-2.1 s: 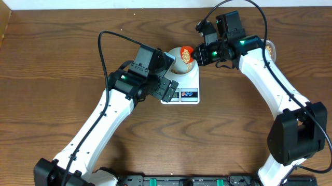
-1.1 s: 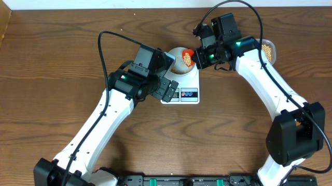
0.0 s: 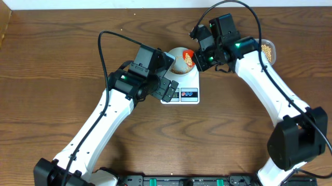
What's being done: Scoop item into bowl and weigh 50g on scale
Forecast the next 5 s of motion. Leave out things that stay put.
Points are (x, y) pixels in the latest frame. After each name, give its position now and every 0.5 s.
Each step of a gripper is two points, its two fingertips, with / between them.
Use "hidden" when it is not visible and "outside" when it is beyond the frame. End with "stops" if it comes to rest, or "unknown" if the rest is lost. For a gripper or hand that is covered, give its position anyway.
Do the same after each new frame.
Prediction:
red measuring scoop: (190, 58) (188, 55) (189, 54) (191, 54) (191, 53) hidden hidden hidden hidden (250, 53) (252, 54)
robot's right gripper: (193, 59)/(193, 59) (191, 58)/(191, 58) (189, 59)/(189, 59) (190, 59)/(190, 59) (202, 53)/(202, 53) (239, 46)/(239, 46) (266, 48)/(266, 48) (267, 55)/(267, 55) (254, 57)/(254, 57) stops

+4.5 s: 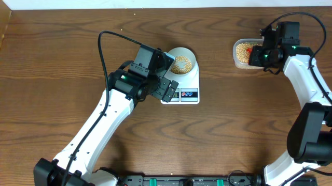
red measuring scoop: (250, 53) (252, 54) (253, 55) (257, 54) (260, 51) (249, 49) (226, 49) (203, 50) (188, 52) (187, 56) (188, 56)
robot's right gripper: (251, 57)/(251, 57) (253, 57)/(253, 57) (257, 59)/(257, 59) (263, 58)/(263, 58) (269, 56)/(269, 56) (258, 51)/(258, 51) (231, 44)/(231, 44) (203, 50)/(203, 50) (198, 55)/(198, 55) (192, 58)/(192, 58) (195, 60)/(195, 60)

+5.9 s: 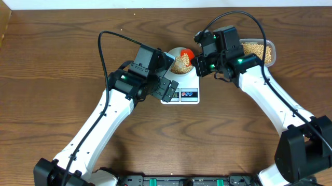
red measuring scoop: (188, 58) (188, 58) (187, 57) (186, 54) (185, 56) (182, 53) (222, 52) (273, 51) (268, 52) (262, 53) (258, 53)
robot's right gripper: (192, 62)/(192, 62) (191, 62)/(191, 62) (191, 61)/(191, 61) (190, 60)/(190, 60) (190, 62)/(190, 62) (188, 58)/(188, 58) (222, 43)/(222, 43) (274, 55)/(274, 55) (261, 58)/(261, 58) (249, 59)/(249, 59) (264, 57)/(264, 57)

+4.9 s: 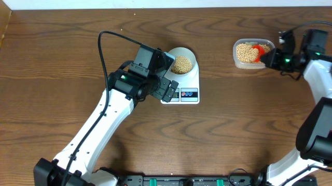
red measuring scoop: (257, 54) (262, 50) (248, 45) (217, 46) (196, 50) (188, 54) (186, 56) stops
robot's right gripper: (261, 57)/(261, 57) (268, 55)/(268, 55) (257, 51)/(257, 51) (224, 51)/(224, 51) (205, 54)/(205, 54) (195, 58)/(195, 58) (191, 61)/(191, 61) (189, 63)/(189, 63) (192, 61)/(192, 61) (190, 62)/(190, 62) (190, 62)/(190, 62)

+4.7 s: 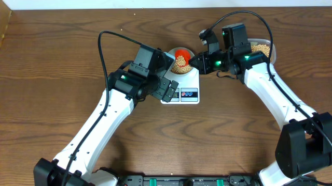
red measuring scoop: (184, 58) (187, 57) (189, 56) (190, 55) (191, 55) (191, 54) (190, 55) (200, 49) (219, 46) (243, 47) (266, 48)
robot's right gripper: (190, 62)/(190, 62) (190, 62)/(190, 62) (195, 60)/(195, 60) (195, 60)/(195, 60) (196, 60)/(196, 60) (196, 60)/(196, 60) (196, 60)/(196, 60) (204, 54)/(204, 54) (241, 47)/(241, 47) (274, 54)/(274, 54) (270, 55)/(270, 55)

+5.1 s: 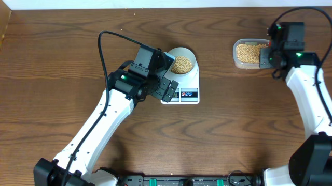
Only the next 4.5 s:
red measuring scoop: (271, 48) (248, 39) (222, 37) (187, 54) (181, 59) (180, 60) (179, 62) (180, 61) (184, 56) (189, 51)
robot's right gripper: (271, 55)/(271, 55) (266, 53)/(266, 53) (217, 43)/(217, 43) (192, 59)/(192, 59) (185, 65)/(185, 65) (183, 67)/(183, 67) (181, 69)/(181, 69) (186, 64)/(186, 64) (192, 58)/(192, 58) (198, 55)/(198, 55)

